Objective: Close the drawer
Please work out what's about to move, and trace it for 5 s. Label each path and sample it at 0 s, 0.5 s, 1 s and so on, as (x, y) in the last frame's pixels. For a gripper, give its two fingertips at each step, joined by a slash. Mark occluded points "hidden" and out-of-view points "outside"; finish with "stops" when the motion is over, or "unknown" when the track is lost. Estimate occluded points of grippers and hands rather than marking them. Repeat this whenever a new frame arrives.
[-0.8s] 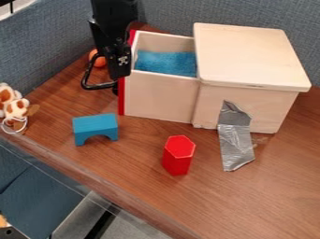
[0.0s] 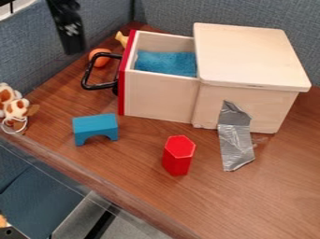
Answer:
wooden drawer with red front: (158, 77) (158, 77) (158, 77) (158, 77) (158, 77) (169, 78) (172, 78) (189, 80) (198, 81) (209, 82) (222, 83)
black robot gripper: (75, 53)/(71, 45) (64, 73)/(60, 64) (57, 85)/(54, 76) (58, 87)/(55, 77) (63, 90)/(61, 81) (82, 92)/(80, 84) (86, 89)/(84, 82) (103, 94)/(101, 86) (111, 102)/(109, 94) (123, 101)/(121, 93) (137, 95)/(135, 87)

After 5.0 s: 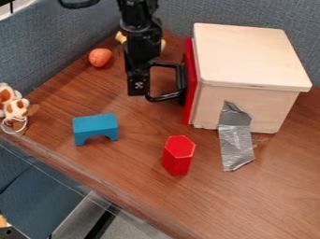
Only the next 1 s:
black robot gripper: (137, 95)/(135, 87) (126, 86)/(123, 79) (114, 78)/(111, 72)

